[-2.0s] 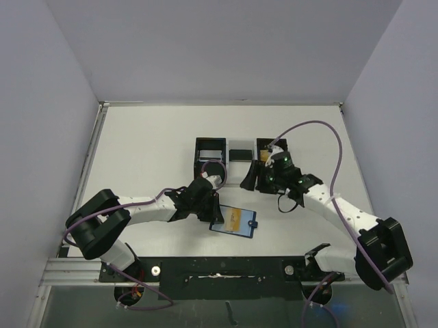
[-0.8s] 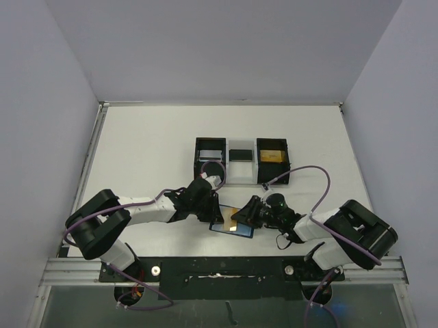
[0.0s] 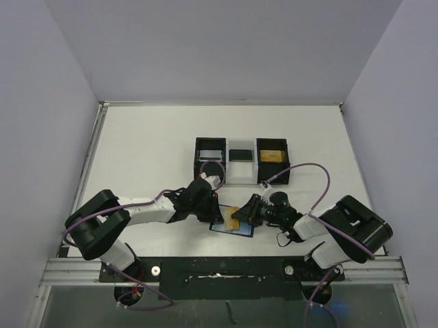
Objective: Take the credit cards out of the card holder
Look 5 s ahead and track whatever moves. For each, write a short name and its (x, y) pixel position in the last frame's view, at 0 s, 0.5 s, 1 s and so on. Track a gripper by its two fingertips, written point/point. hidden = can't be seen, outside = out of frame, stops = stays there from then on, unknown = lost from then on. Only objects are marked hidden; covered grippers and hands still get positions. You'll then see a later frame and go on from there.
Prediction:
gold credit card: (232, 218) (237, 219) (248, 202) (273, 174) (276, 158) (271, 155) (269, 157) (269, 157) (270, 158) hidden hidden
left gripper: (220, 223)/(223, 221) (219, 224)/(223, 221) (214, 216)/(221, 211) (195, 200)/(193, 178) (180, 193)/(176, 165) (174, 191)/(171, 163) stops
right gripper: (231, 215)/(235, 219) (237, 217)/(239, 219) (248, 201)/(251, 204) (274, 174)/(277, 177) (279, 159)/(281, 163) (274, 155)/(276, 159) (269, 156)/(271, 160) (267, 156)/(270, 159) (269, 156)/(272, 159) stops

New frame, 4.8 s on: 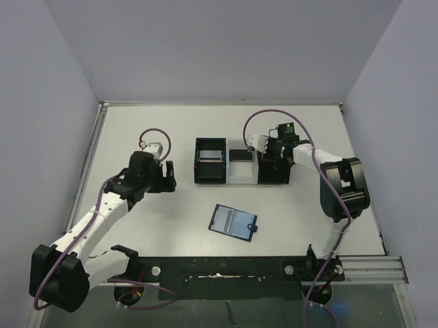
right gripper: (268, 156)/(272, 159) (267, 156)/(274, 161) (270, 148)/(279, 151) (274, 152)/(284, 156) (273, 158)/(282, 162) (269, 163)/(279, 166) (268, 164)/(277, 167) (267, 165)/(277, 167) (267, 161)/(277, 165) (260, 161)/(271, 167) (236, 189)/(246, 197)

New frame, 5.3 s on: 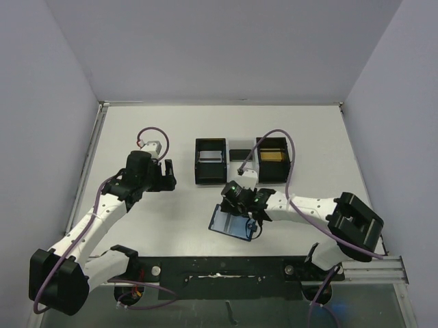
blue card holder: (233, 223) (233, 227) (229, 225) (225, 222) (222, 220) stops
left gripper: (172, 189)/(168, 160) (172, 189)/(168, 160) (172, 189)/(168, 160) (178, 189)/(171, 162) (188, 196)/(182, 176) (198, 208)/(198, 198) (203, 216)/(209, 213) (202, 217)/(207, 214) stops
right gripper: (222, 207)/(232, 215) (215, 213)/(225, 219) (213, 213)/(224, 218) (215, 211)/(225, 217) (217, 210)/(225, 216) stops

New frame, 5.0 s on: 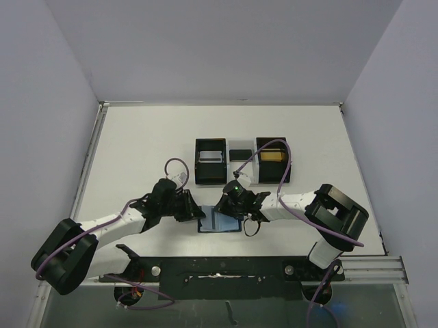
blue card holder: (220, 219) (222, 219) (225, 219) stops
left gripper: (202, 218)/(206, 215) (205, 219)/(210, 216) (207, 218)/(213, 215) (209, 217)/(215, 214) (211, 217)/(218, 213) (213, 216)/(221, 212) (213, 215)/(222, 210) (210, 214)/(218, 210) (212, 215)/(221, 211) (218, 215)/(227, 210) (224, 218)/(234, 215)
right gripper: (215, 209)/(222, 214) (215, 209)/(223, 214) (218, 210)/(225, 215) (220, 210)/(228, 215) (223, 210)/(231, 215) (228, 211)/(235, 216) (228, 213)/(235, 218) (228, 213)/(235, 218) (227, 213)/(235, 218) (230, 210)/(238, 215) (248, 199)/(256, 206)

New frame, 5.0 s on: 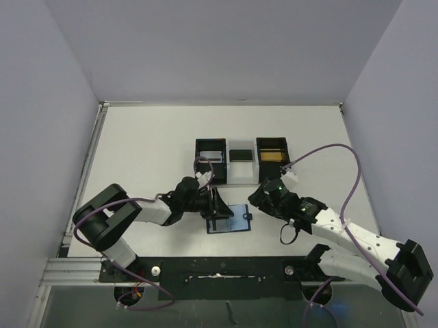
silver credit card: hidden hidden (239, 219) (237, 219) (233, 219) (231, 218) stops
left gripper: (224, 218)/(234, 215) (224, 216)/(233, 212) (223, 214)/(232, 210) (224, 220)/(233, 217) (222, 221)/(230, 219) (223, 214)/(227, 212) (221, 216)/(225, 213) (222, 217)/(226, 214) (221, 218)/(225, 215) (221, 220)/(225, 218) (220, 221)/(223, 219)
right gripper: (248, 199)/(256, 206) (246, 206)/(253, 213) (243, 213)/(250, 219) (242, 215)/(247, 219) (238, 215)/(244, 220) stops

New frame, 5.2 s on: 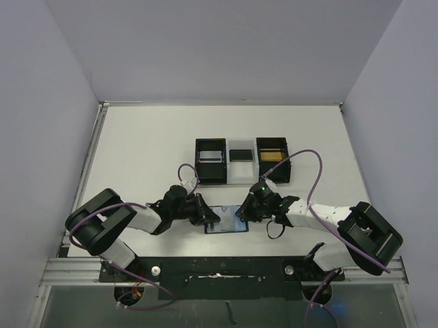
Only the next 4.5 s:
silver credit card: (228, 219) (227, 219) (226, 219) (225, 218) (223, 218) (222, 218) (221, 217) (213, 215) (204, 210) (198, 204)
left gripper: (218, 221)/(221, 219) (219, 221)/(222, 219) (220, 220)/(222, 218) (219, 220)/(222, 218) (219, 219)/(222, 217) (219, 219)/(221, 217) (218, 219)/(221, 217) (209, 217)/(212, 215) (200, 212)/(203, 210) (195, 207)/(198, 204)
right gripper: (235, 215)/(242, 220) (239, 214)/(246, 221) (229, 214)/(243, 220) (230, 213)/(243, 219) (230, 212)/(243, 218) (227, 211)/(242, 216) (230, 214)/(243, 220) (226, 211)/(242, 216) (224, 206)/(241, 210) (224, 202)/(240, 205)

